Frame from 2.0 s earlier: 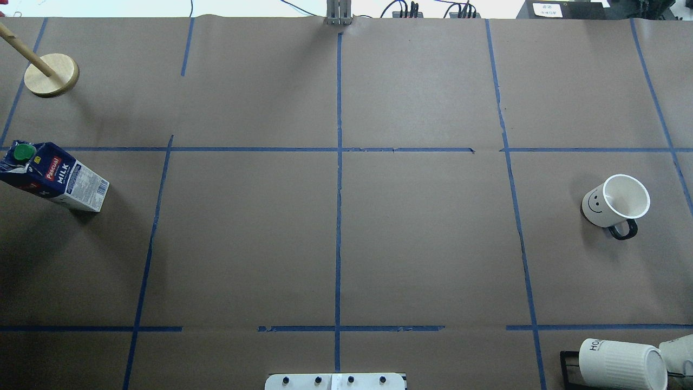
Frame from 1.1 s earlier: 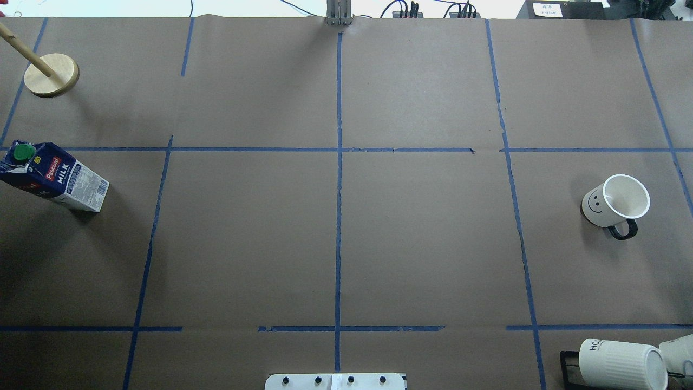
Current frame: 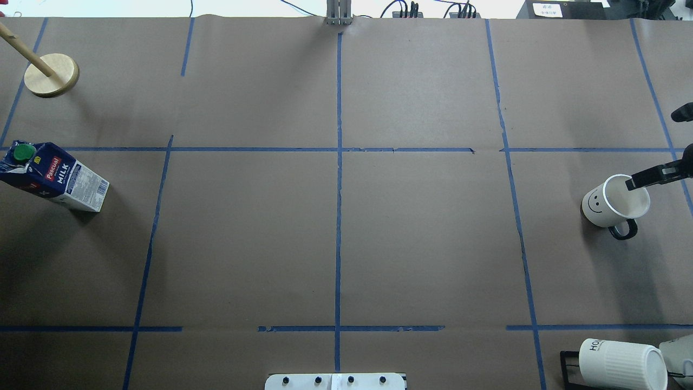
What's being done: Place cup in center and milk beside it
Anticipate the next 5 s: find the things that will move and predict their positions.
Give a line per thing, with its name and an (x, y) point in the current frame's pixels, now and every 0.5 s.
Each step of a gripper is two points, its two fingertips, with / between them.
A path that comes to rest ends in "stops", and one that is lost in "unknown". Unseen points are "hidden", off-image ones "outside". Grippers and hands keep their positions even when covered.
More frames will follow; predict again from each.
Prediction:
white smiley mug with black handle: (615, 204) (615, 204) (614, 201) (567, 172) (495, 152) (406, 150) (370, 158) (361, 163) stops
robot's right gripper: (628, 186)/(664, 178) (619, 199)/(653, 191) (625, 197)/(634, 195) (606, 179)/(608, 178) (510, 148)/(513, 148) (418, 148)/(420, 148) (386, 159)/(388, 159) (379, 165)/(382, 165) (367, 161)/(386, 164) (372, 121)/(413, 129) (470, 89)/(512, 91)

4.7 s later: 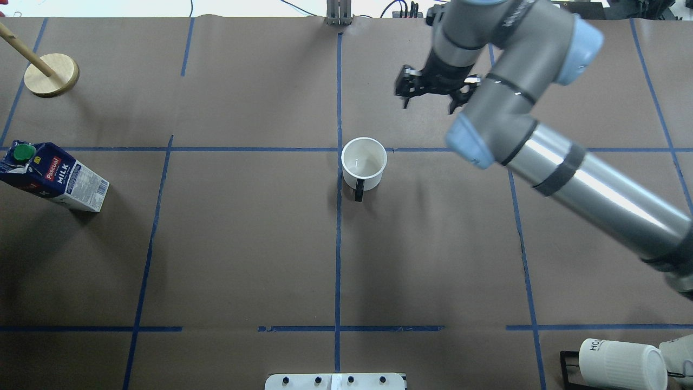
blue and white milk carton: (55, 177) (55, 177) (55, 177) (55, 177) (55, 177) (55, 177) (55, 177) (64, 169) (113, 141) (207, 134) (288, 146)
robot's left gripper: outside outside outside outside outside/(27, 124) outside/(43, 155) (9, 161)/(51, 167) (32, 158)/(54, 161) (75, 118)/(95, 121) (188, 113)/(209, 113) (277, 130)/(298, 129)
robot's right gripper: (407, 105)/(449, 110) (549, 83)/(590, 81) outside outside outside stops

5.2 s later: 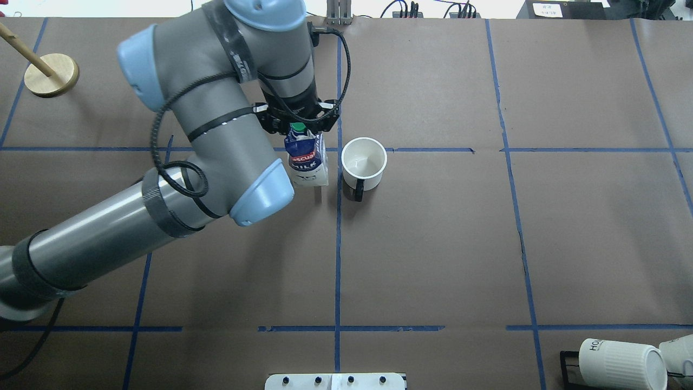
robot's left gripper: (291, 136)/(312, 136) (305, 141)/(326, 141) (301, 140)/(330, 139) (281, 119)/(329, 119) (158, 93)/(207, 102) outside/(32, 104) outside outside outside stops

